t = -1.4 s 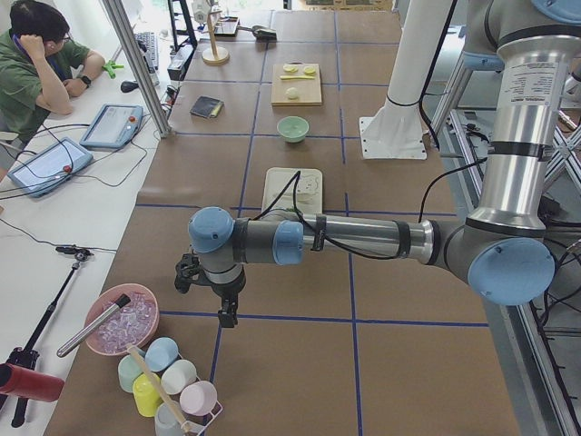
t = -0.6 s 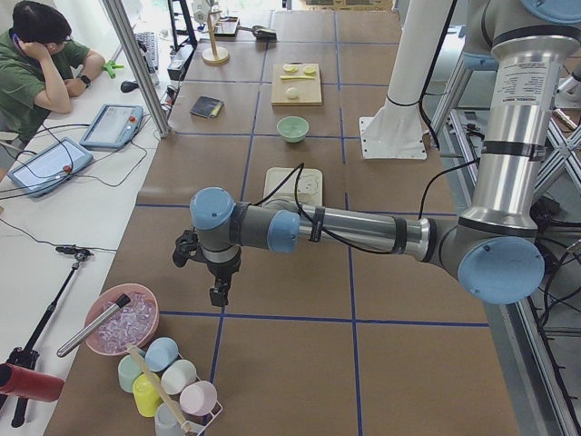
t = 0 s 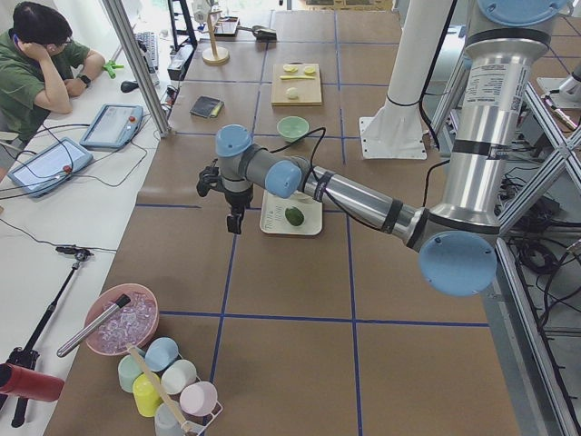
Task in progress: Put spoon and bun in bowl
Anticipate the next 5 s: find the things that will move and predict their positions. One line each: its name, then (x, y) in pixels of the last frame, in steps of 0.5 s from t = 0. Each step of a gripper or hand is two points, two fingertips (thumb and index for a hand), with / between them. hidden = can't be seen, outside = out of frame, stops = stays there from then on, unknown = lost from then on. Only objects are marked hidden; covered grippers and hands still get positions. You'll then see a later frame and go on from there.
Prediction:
white spoon: hidden hidden hidden (296, 195) (296, 195) (296, 195) (296, 195) (296, 195) (295, 189) (294, 179) (290, 165)
left gripper: (233, 233)/(235, 229) (248, 220)/(250, 216) (263, 207)/(264, 203) (276, 197)/(277, 192) (279, 202)/(280, 197) (280, 201)/(281, 197) (282, 200)/(283, 196) (283, 199)/(284, 196) (283, 192)/(284, 190) (283, 181)/(284, 178) (282, 167)/(283, 164)
right gripper: (275, 11)/(276, 8) (275, 12)/(276, 9) (276, 13)/(276, 10) (276, 14)/(276, 11) (276, 15)/(276, 12) (276, 15)/(276, 12) (276, 15)/(276, 13) (276, 15)/(276, 13) (274, 18)/(275, 15) (272, 21)/(272, 18) (273, 33)/(274, 30)
hand on the left: (20, 45)/(23, 42) (20, 45)/(23, 42) (20, 45)/(23, 42) (20, 45)/(23, 42) (20, 45)/(23, 42) (20, 44)/(24, 39) (21, 42)/(24, 36) (38, 41)/(44, 34) (47, 42)/(52, 34) (43, 43)/(45, 34) (41, 44)/(41, 35)

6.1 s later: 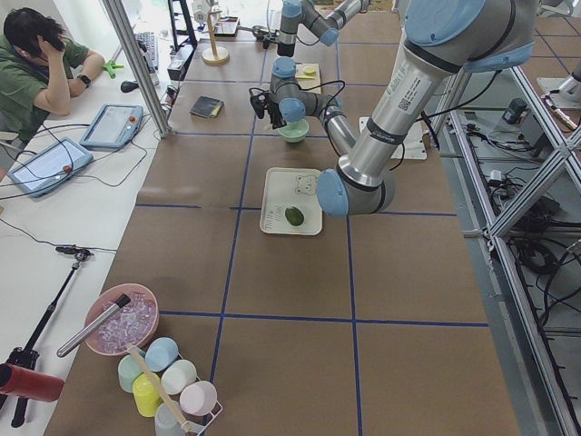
left gripper: (275, 128)/(276, 125) (276, 127)/(277, 124) (276, 126)/(277, 123) (277, 125)/(278, 122) (279, 127)/(280, 124) (281, 129)/(282, 125) (275, 135)/(276, 132) (266, 144)/(267, 140) (251, 158)/(252, 154) (239, 175)/(240, 171) (226, 192)/(228, 188)
right gripper: (282, 75)/(283, 72) (286, 82)/(287, 78) (289, 89)/(290, 85) (292, 93)/(293, 90) (289, 86)/(290, 83) (286, 78)/(287, 75) (287, 79)/(288, 76) (289, 83)/(290, 80) (292, 104)/(293, 100) (290, 104)/(291, 101) (288, 105)/(289, 102)

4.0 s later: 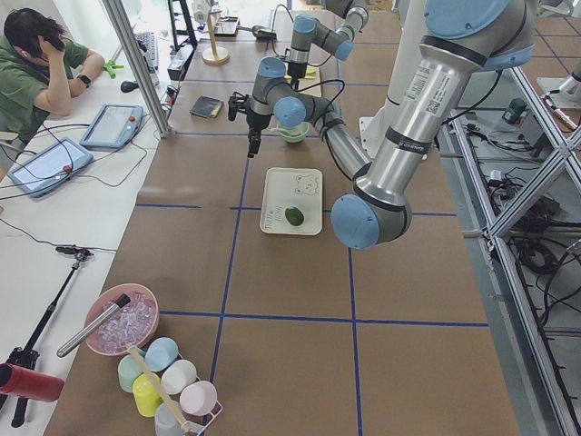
left gripper: (251, 158)/(252, 154) (239, 175)/(240, 171) (226, 192)/(228, 188) (214, 211)/(216, 206) (201, 237)/(203, 232) (212, 269)/(215, 263) (224, 300)/(227, 295) (235, 328)/(238, 322) (244, 334)/(247, 328) stops
right gripper: (292, 104)/(293, 100) (290, 104)/(291, 101) (288, 105)/(289, 102) (286, 104)/(287, 101) (283, 91)/(284, 87) outside outside outside outside outside outside

